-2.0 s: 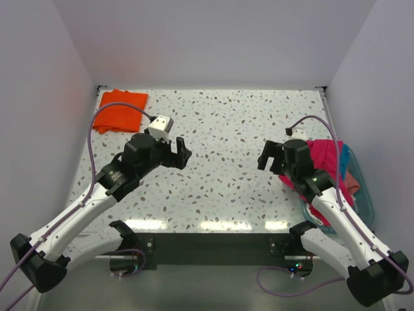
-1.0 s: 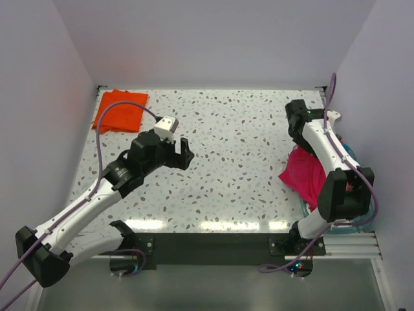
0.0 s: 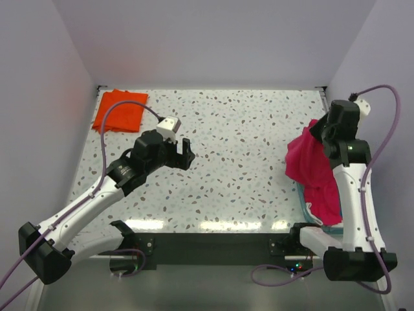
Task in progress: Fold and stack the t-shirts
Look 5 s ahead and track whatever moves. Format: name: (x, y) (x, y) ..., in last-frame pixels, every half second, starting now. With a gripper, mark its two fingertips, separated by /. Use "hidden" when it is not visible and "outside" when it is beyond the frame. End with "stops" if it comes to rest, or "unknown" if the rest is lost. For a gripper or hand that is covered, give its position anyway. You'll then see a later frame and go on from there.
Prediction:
magenta t-shirt: (316, 168) (222, 129) (221, 153) (221, 159) (222, 157) (229, 149) (241, 157) (245, 163) (244, 162) stops
robot's left gripper: (175, 149)/(194, 155) (159, 145)/(182, 148) (166, 165)/(184, 165) (146, 158)/(162, 151) (142, 150)/(158, 142) (154, 149)/(168, 143) (187, 147)/(200, 144) (202, 110)/(214, 111) (201, 113)/(212, 118) (208, 116)/(217, 120) (213, 112)/(213, 112)
robot's right gripper: (315, 126)/(315, 126) (243, 102)/(243, 102) (228, 141)/(243, 141) (187, 175)/(197, 172) (182, 173)/(192, 170) (214, 161)/(214, 161) (294, 136)/(294, 136) (289, 133)/(289, 133) (283, 134)/(283, 134) stops

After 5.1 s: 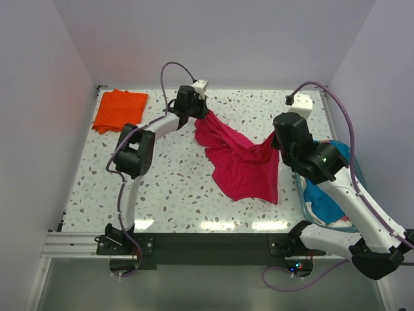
magenta t-shirt: (241, 160) (227, 121) (214, 116) (211, 104) (224, 52) (221, 97) (217, 131) (217, 131) (218, 127) (218, 124) (218, 123)
robot's left gripper: (208, 111)/(208, 111) (153, 50)/(153, 50) (101, 47)/(101, 47) (143, 49)/(143, 49) (124, 10)/(124, 10) (143, 112)/(143, 112) (143, 167)/(143, 167) (142, 150)/(142, 150) (147, 128)/(147, 128) (149, 123)/(149, 123) (145, 123)/(155, 115)
robot's right gripper: (279, 131)/(279, 131) (309, 85)/(309, 85) (345, 66)/(345, 66) (264, 45)/(264, 45) (300, 7)/(300, 7) (271, 132)/(271, 132) (268, 176)/(268, 176) (271, 154)/(271, 154) (264, 127)/(264, 127) (268, 114)/(268, 114) (256, 111)/(272, 113)

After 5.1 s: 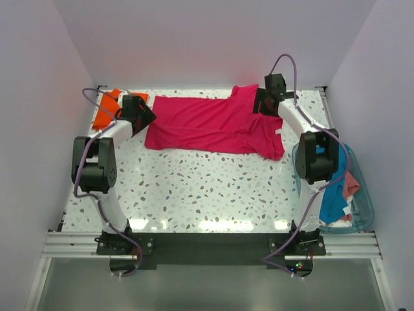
magenta t-shirt: (218, 123) (218, 123) (218, 123) (217, 123) (215, 125) (212, 134) (210, 143) stops
robot's left gripper: (143, 125)/(153, 117) (141, 150)/(148, 143) (145, 146)/(149, 141) (146, 143)/(146, 143) (137, 144)/(137, 144) (129, 158)/(130, 157) (124, 169)/(134, 159) (129, 160)/(139, 151) (131, 158)/(141, 149) (131, 160)/(140, 151) (131, 148)/(139, 141)
robot's right gripper: (257, 112)/(272, 115) (267, 140)/(277, 142) (267, 144)/(277, 147) (269, 151)/(275, 152) (276, 147)/(276, 147) (282, 156)/(285, 156) (260, 152)/(267, 152) (242, 156)/(250, 156) (240, 158)/(246, 157) (239, 155)/(239, 155) (235, 148)/(235, 148)

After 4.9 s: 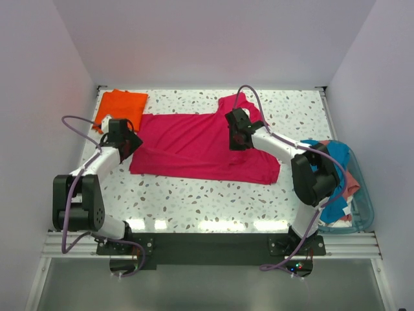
robot's left gripper: (131, 150)/(139, 142) (142, 151)/(148, 145) (145, 146)/(145, 146) (145, 146)/(145, 146) (145, 146)/(145, 146) (145, 146)/(145, 146) (144, 143)/(144, 143) (142, 148)/(147, 143) (144, 149)/(145, 149) (143, 145)/(143, 144) (139, 143)/(140, 143)
robot's right gripper: (235, 148)/(235, 148) (234, 149)/(236, 149) (236, 155)/(240, 155) (238, 156)/(242, 155) (238, 157)/(242, 157) (240, 156)/(240, 156) (237, 145)/(237, 145) stops

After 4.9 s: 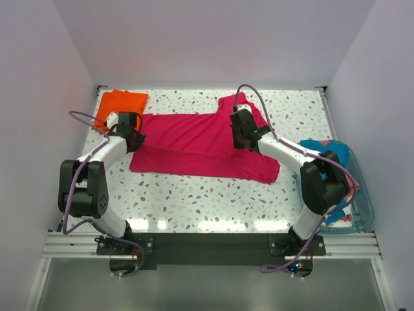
magenta t-shirt: (210, 142) (210, 142) (210, 142) (210, 142) (210, 142) (211, 143) (210, 153) stops
robot's left gripper: (140, 143)/(140, 143) (138, 145)/(139, 144) (127, 149)/(138, 137) (127, 175)/(136, 165) (128, 174)/(137, 164) (135, 167)/(135, 167) (128, 175)/(128, 175) (119, 155)/(128, 146) (137, 126)/(143, 123) (141, 124)/(146, 121) (142, 129)/(146, 126)
robot's right gripper: (239, 143)/(239, 143) (236, 142)/(242, 141) (255, 149)/(269, 150) (261, 160)/(270, 161) (268, 170)/(268, 170) (274, 170)/(274, 170) (273, 182)/(273, 182) (263, 151)/(277, 156) (246, 108)/(259, 110) (241, 104)/(254, 105) (241, 111)/(253, 111)

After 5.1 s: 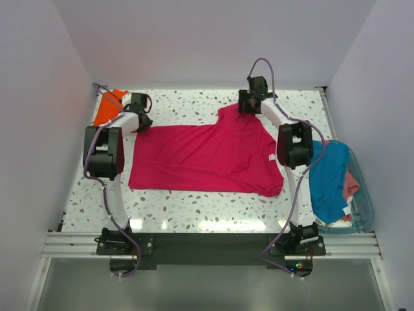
robot's left gripper: (142, 128)/(146, 126) (145, 127)/(145, 127) (145, 126)/(145, 126) (140, 120)/(140, 120) (139, 120)/(139, 120) (138, 133)/(138, 133) (139, 158)/(144, 153) (138, 146)/(144, 140) (145, 146)/(151, 141) (144, 147)/(150, 142) (144, 152)/(149, 147)
robot's right gripper: (241, 111)/(253, 111) (241, 110)/(247, 110) (244, 106)/(244, 106) (250, 88)/(250, 88) (257, 110)/(257, 110) (263, 125)/(263, 125) (260, 150)/(266, 151) (248, 135)/(259, 137) (229, 137)/(241, 136) (238, 142)/(238, 142) (234, 153)/(234, 153)

